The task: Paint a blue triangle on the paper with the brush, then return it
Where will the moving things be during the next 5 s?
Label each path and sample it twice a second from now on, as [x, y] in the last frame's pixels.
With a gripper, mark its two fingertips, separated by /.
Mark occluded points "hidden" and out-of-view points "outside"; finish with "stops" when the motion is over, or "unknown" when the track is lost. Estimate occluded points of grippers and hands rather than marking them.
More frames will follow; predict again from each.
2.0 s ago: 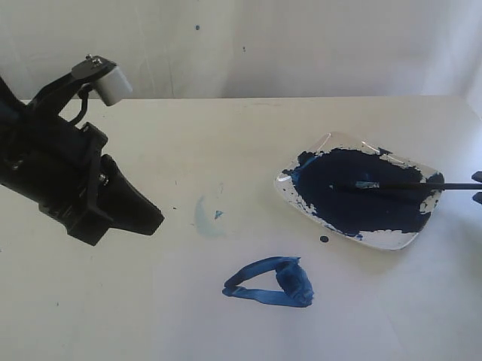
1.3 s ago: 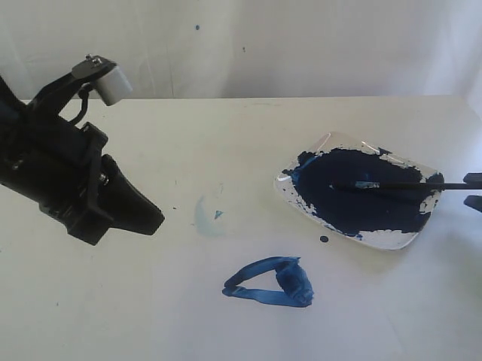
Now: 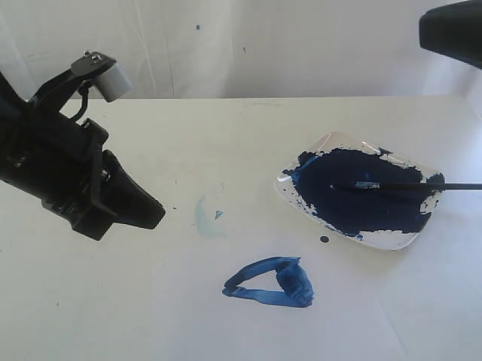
robot's left gripper: [157, 218]/[158, 220] [157, 218]/[159, 219] [157, 218]/[159, 219] [159, 209]/[160, 211] [160, 202]/[162, 204] [160, 202]/[162, 204] [160, 202]/[162, 204] [160, 202]/[162, 204] [160, 202]/[162, 204] [160, 202]/[162, 204] [151, 200]/[153, 202]
robot's right gripper: [424, 25]/[424, 25] outside outside outside outside outside outside outside stops

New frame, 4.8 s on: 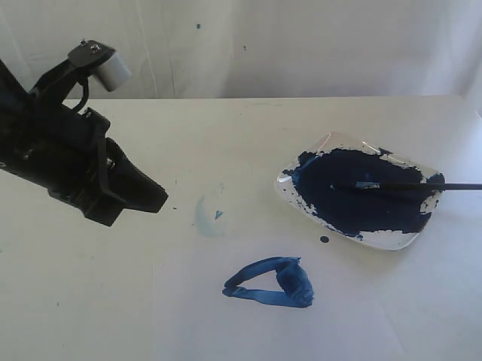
robot's left gripper: [160, 202]/[162, 204] [144, 192]/[145, 194] outside outside outside outside outside outside stops

